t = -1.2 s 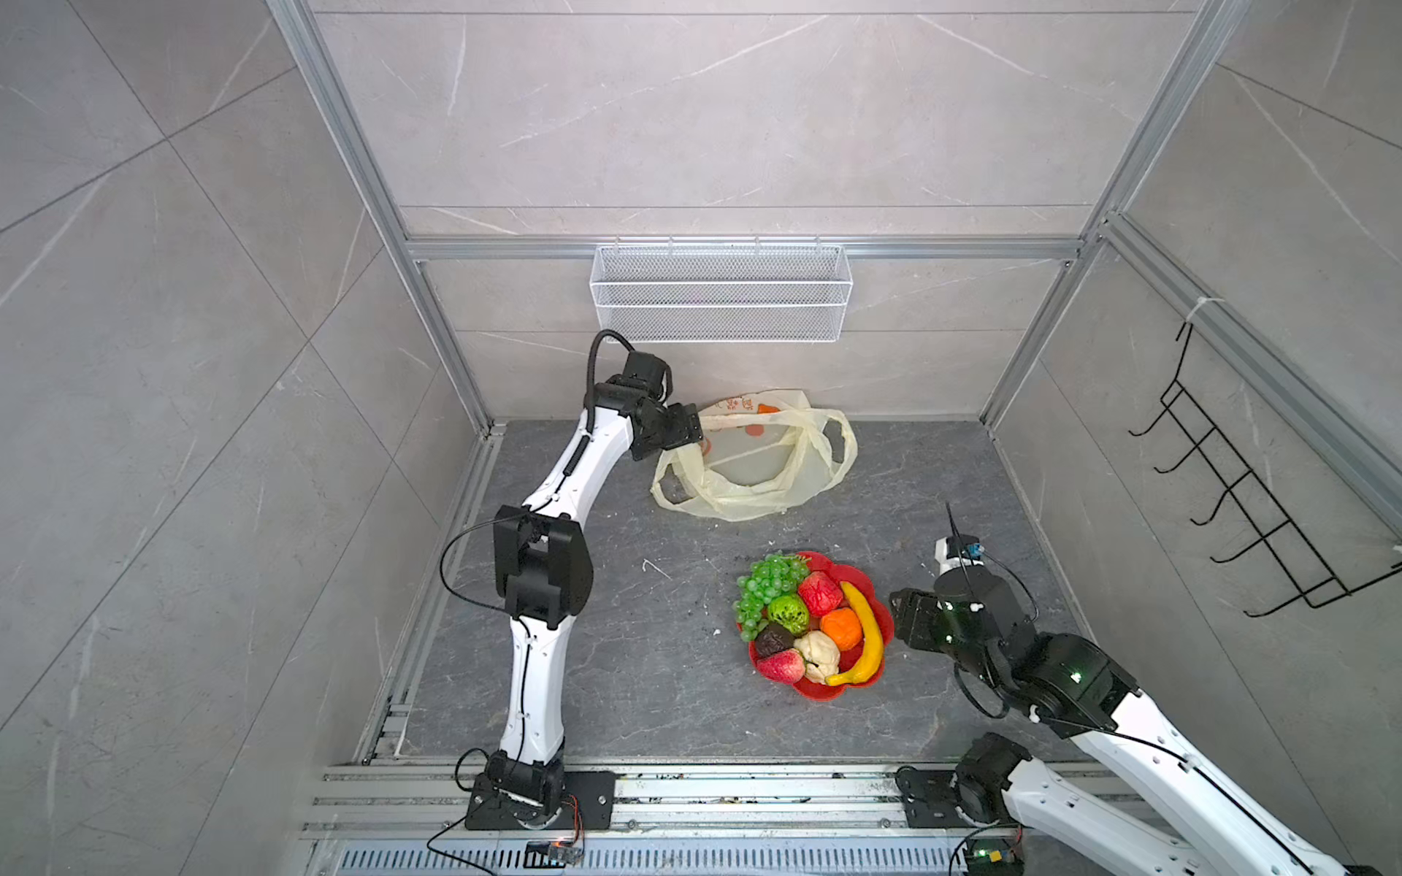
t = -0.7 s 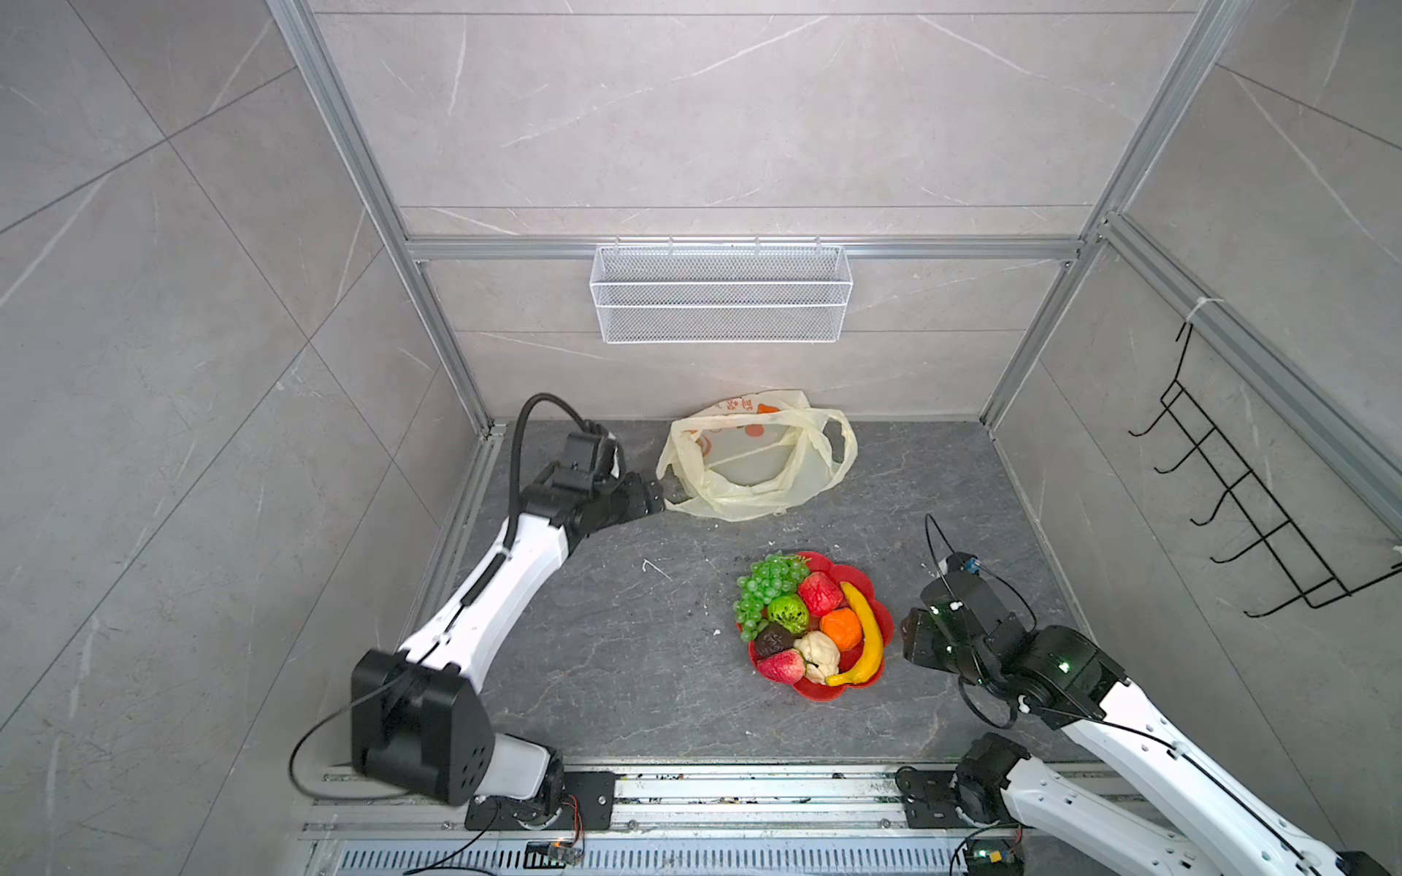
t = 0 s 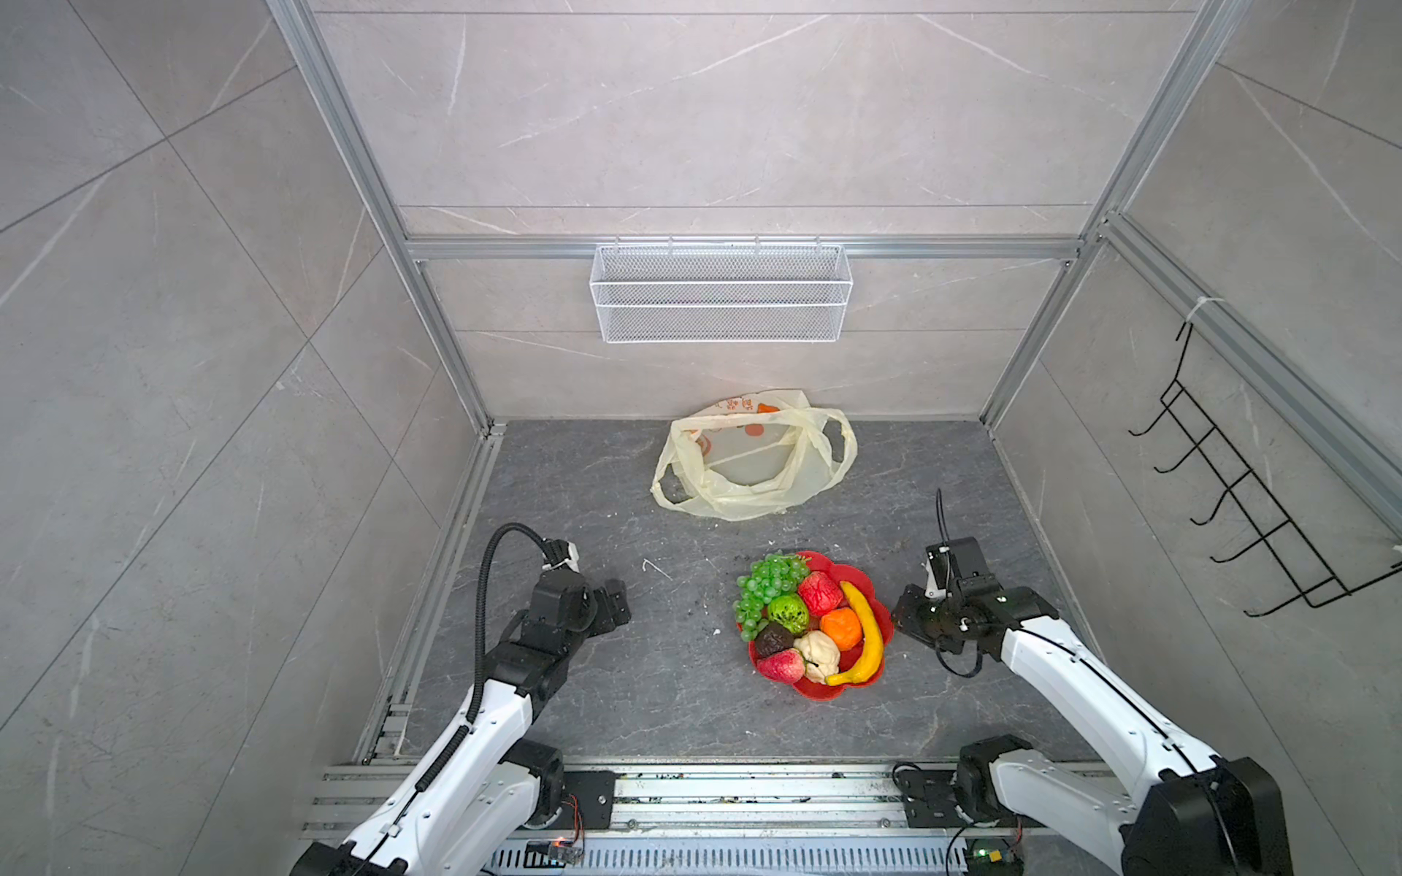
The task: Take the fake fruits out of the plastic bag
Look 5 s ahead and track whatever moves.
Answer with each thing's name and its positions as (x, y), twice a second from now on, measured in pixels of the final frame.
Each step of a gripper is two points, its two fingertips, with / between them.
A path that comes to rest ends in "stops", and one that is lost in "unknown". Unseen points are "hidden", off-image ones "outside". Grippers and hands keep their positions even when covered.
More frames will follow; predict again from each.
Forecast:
red bowl of fake fruits: (815, 624) (815, 624) (806, 618) (786, 604) (763, 594) (749, 589) stops
left gripper: (631, 615)/(624, 589) (633, 613)/(627, 585) (633, 613)/(629, 585) (633, 613)/(629, 585) (633, 613)/(629, 585) (633, 613)/(629, 585) (631, 611)/(624, 582) (615, 600)/(603, 569) (589, 577)/(556, 558) (586, 561)/(510, 571) (583, 556)/(504, 565)
right gripper: (896, 629)/(898, 602) (885, 626)/(889, 613) (876, 626)/(881, 615) (854, 617)/(859, 607) (830, 606)/(834, 597) (815, 600)/(819, 591) (836, 596)/(839, 579) (867, 591)/(871, 565) (887, 571)/(917, 549) (881, 559)/(964, 566) (883, 550)/(964, 556)

